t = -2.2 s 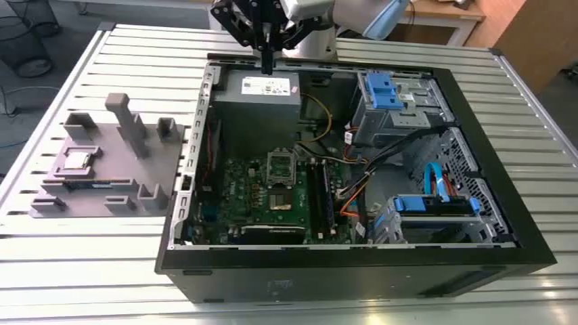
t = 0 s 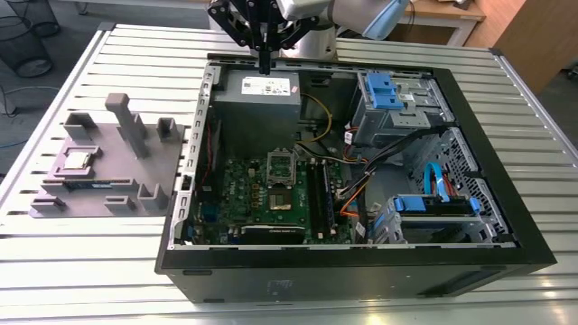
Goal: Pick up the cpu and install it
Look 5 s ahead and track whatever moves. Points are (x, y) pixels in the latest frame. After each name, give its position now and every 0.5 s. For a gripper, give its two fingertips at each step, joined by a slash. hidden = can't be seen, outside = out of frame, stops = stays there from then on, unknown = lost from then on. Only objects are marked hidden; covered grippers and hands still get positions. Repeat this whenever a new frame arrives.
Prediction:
gripper: (266, 75)/(266, 75) (265, 75)/(265, 75) (263, 75)/(262, 75) (262, 75)/(261, 75) (262, 75)/(261, 75) (260, 75)/(260, 75) (256, 75)/(255, 74) (248, 74)/(248, 74) (240, 75)/(239, 74) (230, 75)/(230, 75) (219, 76)/(218, 76)

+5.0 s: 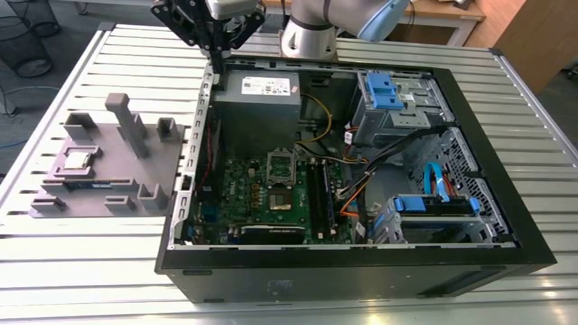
gripper: (219, 76)/(218, 76) (204, 77)/(204, 77) (189, 78)/(189, 78) (174, 80)/(174, 80) (158, 80)/(158, 80) (143, 82)/(142, 82) (128, 83)/(128, 83) (116, 86)/(115, 86) (106, 88)/(105, 88) (96, 91)/(95, 91) (87, 95)/(87, 95)

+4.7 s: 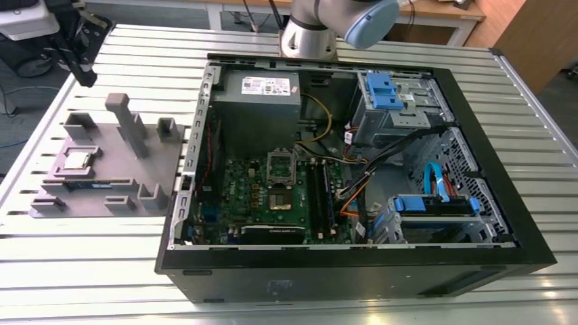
gripper: (92, 93)/(92, 93) (84, 96)/(84, 96) (78, 100)/(78, 100) (73, 104)/(73, 104) (69, 108)/(68, 108) (67, 110)/(66, 110) (67, 110)/(66, 110) (66, 112)/(66, 112) (67, 115)/(67, 115) (67, 119)/(67, 119) (66, 127)/(66, 127)

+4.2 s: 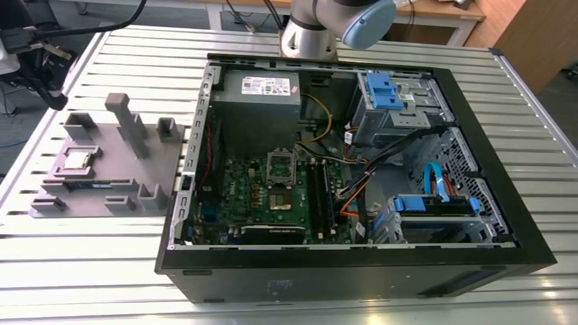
gripper: (67, 116)/(67, 116) (67, 122)/(67, 122) (65, 130)/(64, 130) (62, 134)/(62, 134) (59, 134)/(59, 134) (60, 136)/(60, 136) (61, 137)/(61, 137) (63, 139)/(63, 139) stops

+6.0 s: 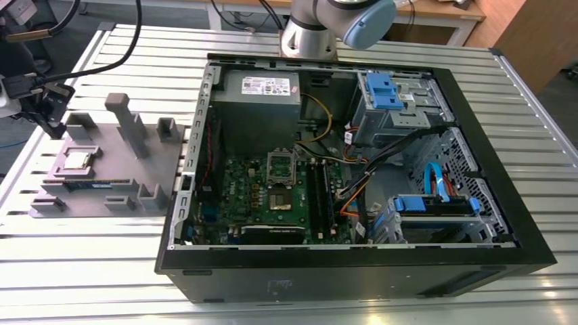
gripper: (66, 143)/(66, 143) (66, 143)/(66, 143) (67, 144)/(67, 144) (69, 147)/(69, 147) (71, 150)/(70, 150) (73, 154)/(72, 154) (75, 157)/(75, 157) (76, 158)/(75, 158) (78, 161)/(77, 161) (80, 163)/(79, 163) (80, 165)/(80, 165)

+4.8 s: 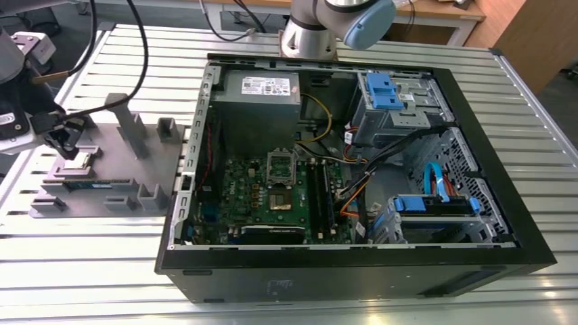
gripper: (80, 164)/(80, 164) (81, 165)/(80, 165) (81, 165)/(80, 165) (81, 165)/(80, 165) (83, 165)/(78, 165) (89, 166)/(71, 165) (92, 165)/(67, 164) stops

